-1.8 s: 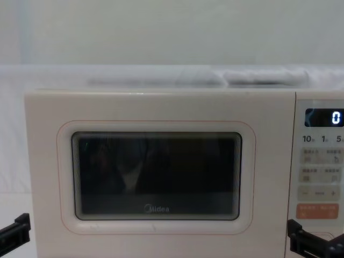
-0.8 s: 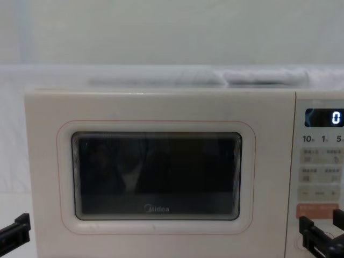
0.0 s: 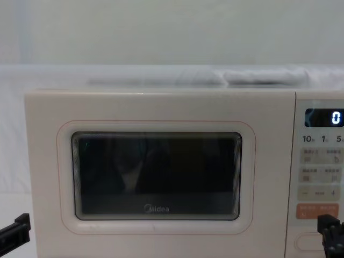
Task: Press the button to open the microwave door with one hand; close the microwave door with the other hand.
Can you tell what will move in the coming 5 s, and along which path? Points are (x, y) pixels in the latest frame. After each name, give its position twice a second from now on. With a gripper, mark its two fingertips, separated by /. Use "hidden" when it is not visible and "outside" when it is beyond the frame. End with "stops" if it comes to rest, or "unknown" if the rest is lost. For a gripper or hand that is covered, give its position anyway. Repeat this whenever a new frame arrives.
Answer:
right gripper: (321, 222)/(328, 221) (318, 222)/(325, 220) (316, 221)/(323, 220) (315, 224)/(322, 223) (314, 230)/(321, 229) (314, 235)/(321, 235) (316, 240)/(322, 239) (313, 241)/(319, 239) (311, 241)/(317, 240) stops

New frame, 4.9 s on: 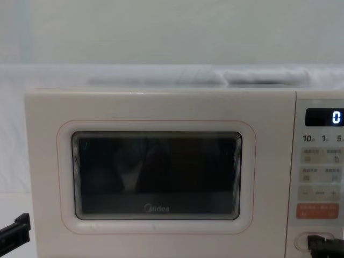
cream microwave door: (160, 174) (159, 174) (156, 174) (116, 177) (77, 181) (24, 182) stops
right gripper: (310, 241)/(317, 240) (307, 241)/(313, 240) (301, 238)/(308, 237) (302, 238)/(309, 237) (302, 239)/(309, 238) (306, 240)/(312, 239) (314, 236)/(321, 234) outside outside outside outside

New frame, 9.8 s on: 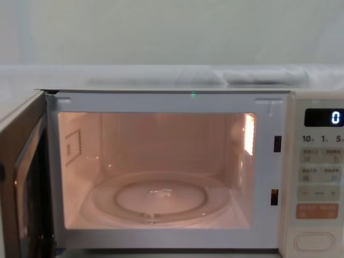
cream microwave door: (23, 183) (23, 183) (23, 183) (95, 183) (167, 184) (166, 182) (166, 180) (166, 177) (164, 176) stops
left gripper: outside outside outside outside (137, 123)/(144, 125) (168, 118)/(175, 119) (199, 113)/(206, 114) (225, 109)/(232, 110) (229, 108)/(237, 109) (228, 103)/(235, 104) (229, 103)/(237, 104)

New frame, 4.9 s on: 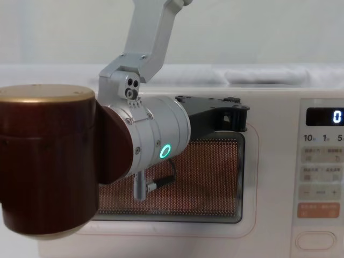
left gripper: (230, 102)/(238, 103) (225, 105)/(233, 106) (221, 109)/(228, 110) (235, 103)/(243, 104) (218, 119)/(226, 120) (139, 151)/(146, 152) (60, 180)/(67, 182) (0, 197)/(5, 198) outside outside outside

